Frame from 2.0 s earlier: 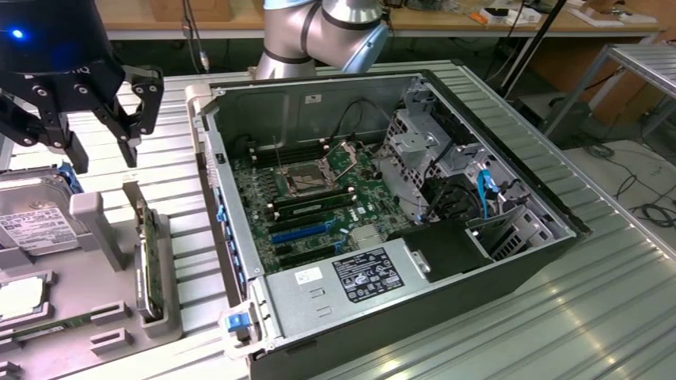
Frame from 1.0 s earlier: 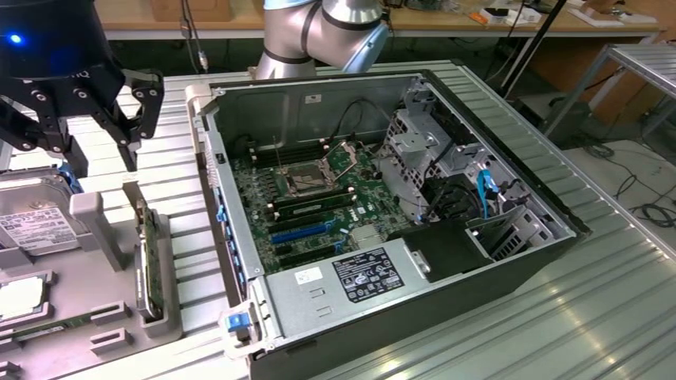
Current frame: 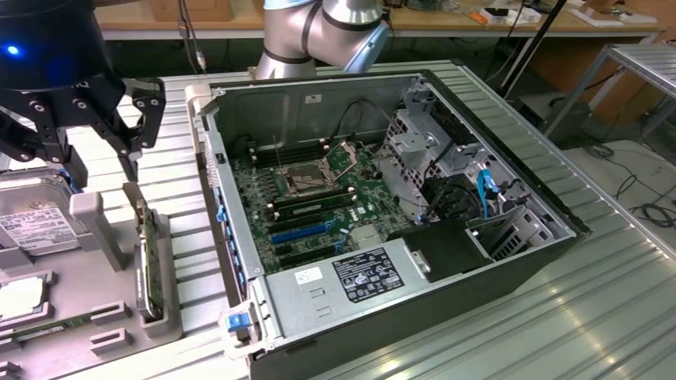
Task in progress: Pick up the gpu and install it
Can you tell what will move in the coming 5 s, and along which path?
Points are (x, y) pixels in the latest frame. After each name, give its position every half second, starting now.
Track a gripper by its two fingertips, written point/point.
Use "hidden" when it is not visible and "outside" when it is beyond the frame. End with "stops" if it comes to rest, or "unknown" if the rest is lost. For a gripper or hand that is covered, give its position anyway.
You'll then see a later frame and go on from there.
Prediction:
gripper: (131, 173)/(85, 179) (131, 177)/(84, 184) (131, 181)/(84, 188) (132, 185)/(84, 192) (132, 186)/(84, 193) (132, 186)/(85, 193) (132, 187)/(85, 194) (133, 189)/(86, 195) (133, 190)/(87, 197) stops

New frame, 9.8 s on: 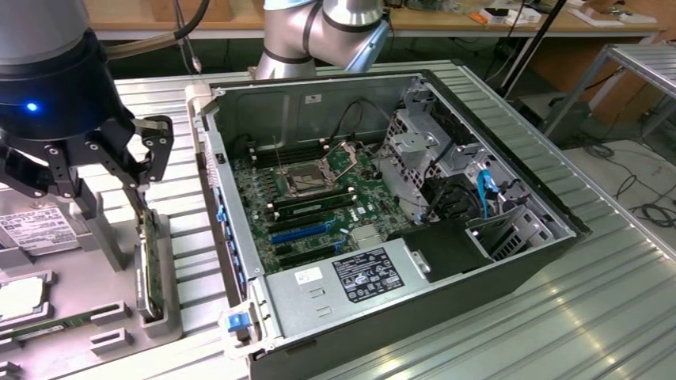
gripper: (138, 203)/(94, 210) (139, 204)/(95, 211) (140, 206)/(96, 213) (140, 207)/(96, 214) (141, 208)/(97, 215) (141, 209)/(98, 216) (141, 210)/(98, 217) stops

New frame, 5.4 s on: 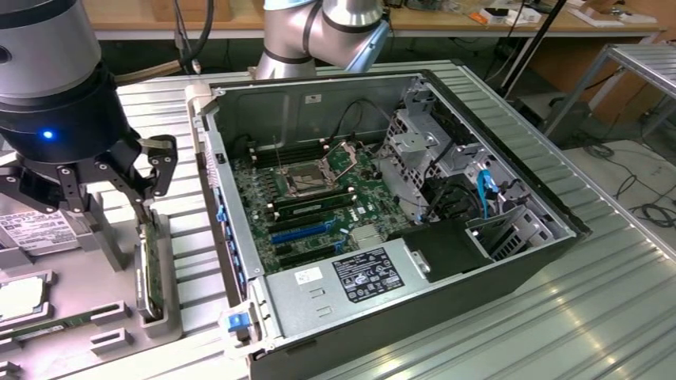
gripper: (143, 215)/(101, 222) (144, 216)/(102, 224) (144, 218)/(103, 225) (145, 219)/(103, 226) (145, 220)/(104, 227) (146, 222)/(105, 229) (147, 223)/(106, 230) (147, 224)/(107, 232) stops

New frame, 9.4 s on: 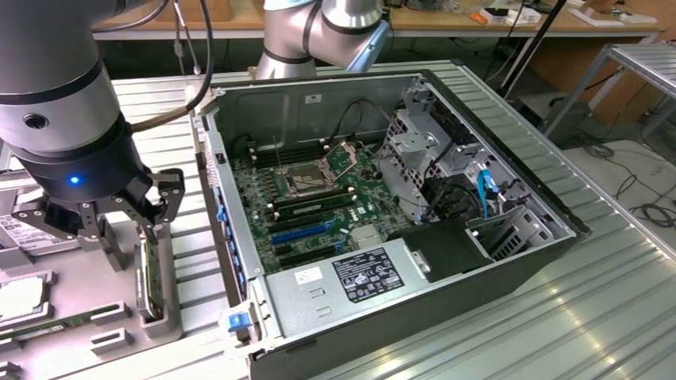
gripper: (152, 238)/(114, 245) (153, 239)/(115, 246) (153, 239)/(115, 247) (154, 241)/(116, 248) (154, 243)/(117, 250) (155, 245)/(118, 252) (156, 247)/(119, 254) (157, 250)/(121, 257) (157, 254)/(121, 261) (155, 257)/(120, 265) (156, 261)/(120, 268)

